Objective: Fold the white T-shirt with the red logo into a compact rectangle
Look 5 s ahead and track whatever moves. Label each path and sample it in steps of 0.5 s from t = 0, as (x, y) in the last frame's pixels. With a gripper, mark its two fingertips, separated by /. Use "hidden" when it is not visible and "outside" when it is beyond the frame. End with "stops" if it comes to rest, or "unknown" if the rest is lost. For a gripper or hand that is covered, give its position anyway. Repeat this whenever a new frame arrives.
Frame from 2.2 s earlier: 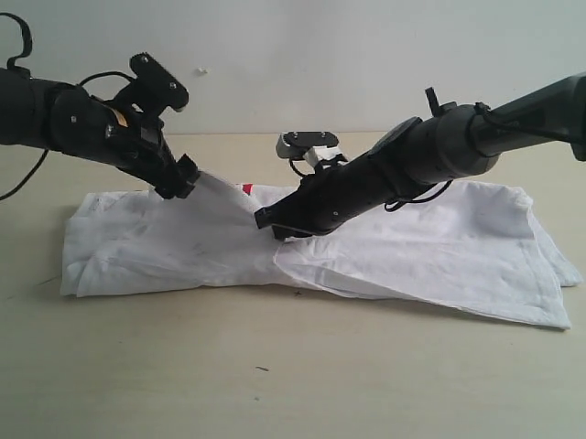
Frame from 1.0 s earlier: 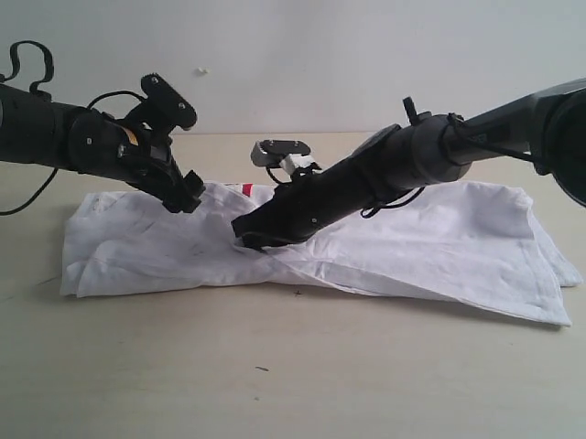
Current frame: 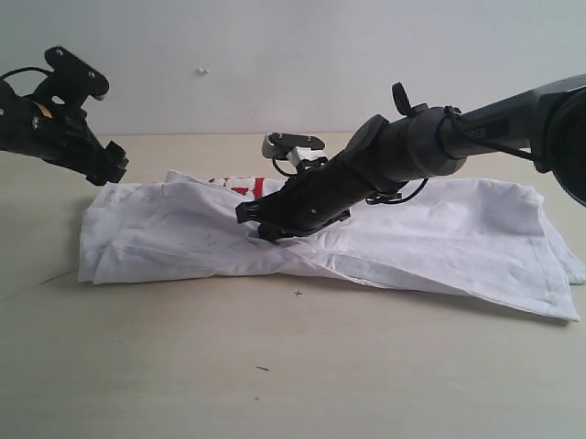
white T-shirt with red logo: (333, 237) (334, 237) (335, 237) (335, 237) (335, 237) (335, 237) (341, 237) (339, 237) (292, 238) (264, 231) (321, 223)
robot's left gripper: (78, 132)/(126, 166) (66, 148)/(120, 174) (52, 177)/(111, 175) (62, 236)/(120, 222) (95, 247)/(148, 222) (83, 242)/(134, 216) (121, 240)/(159, 202) (142, 253)/(168, 228) (143, 248)/(149, 244) (61, 174)/(66, 169) (221, 112)/(228, 107)
robot's right gripper: (264, 239)/(270, 239) (268, 179)/(274, 178) (359, 131)/(366, 130) (429, 99)/(438, 97) (436, 108)/(444, 105) (439, 112)/(447, 110) (438, 113)/(446, 110) (438, 113)/(447, 111) stops

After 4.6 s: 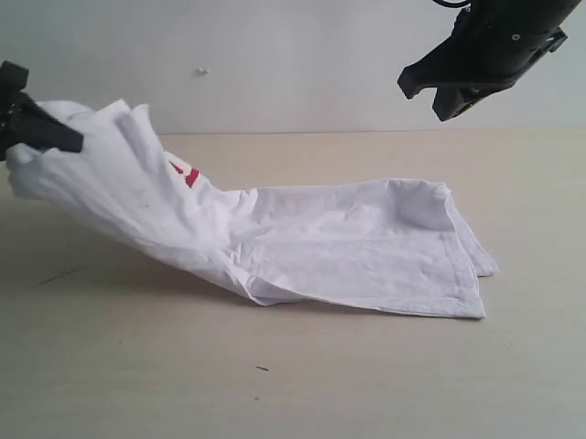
white T-shirt with red logo: (264, 227) (335, 222) (368, 242) (381, 251) (396, 258) (399, 259) (399, 259) (373, 259) (294, 257) (275, 258) (275, 259)
robot's left gripper: (82, 150)/(87, 144) (251, 114)/(258, 109) (388, 179)/(398, 176) (441, 239)/(452, 237) (436, 230)/(507, 217) (388, 225)/(449, 225) (335, 239)/(336, 240) (284, 261)/(284, 261) (174, 249)/(175, 249) (123, 223)/(124, 223) (230, 185)/(230, 185)
robot's right gripper: (437, 115)/(445, 112) (440, 115)/(448, 112) (465, 76)/(474, 73) (465, 83)/(475, 80) (460, 126)/(469, 123) (484, 140)/(492, 136) (440, 214)/(448, 212) (406, 267)/(413, 266) (312, 266)/(319, 266) (309, 247)/(316, 245) (329, 177)/(336, 175)

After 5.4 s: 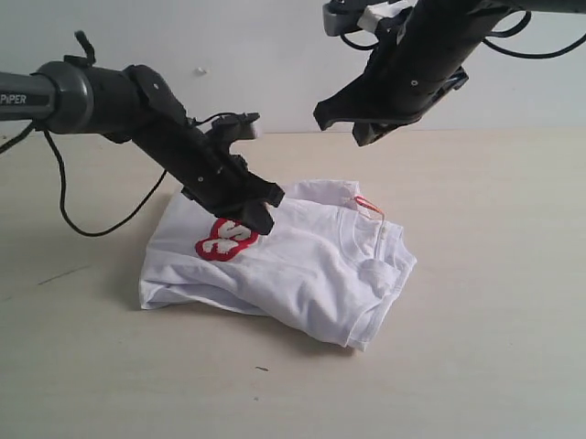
white T-shirt with red logo: (275, 259) (226, 241) (175, 227) (160, 226) (156, 227) stops
robot's left gripper: (269, 228)/(269, 228) (213, 225)/(214, 225) (147, 219)/(148, 219) (127, 215)/(146, 214) (120, 209)/(162, 203) (106, 121)/(107, 121) outside outside outside outside outside
robot's right gripper: (355, 140)/(362, 137) (367, 133)/(375, 130) (368, 136)/(377, 134) (369, 136)/(377, 133) (368, 138)/(377, 136) (414, 51)/(423, 48) outside outside outside outside outside

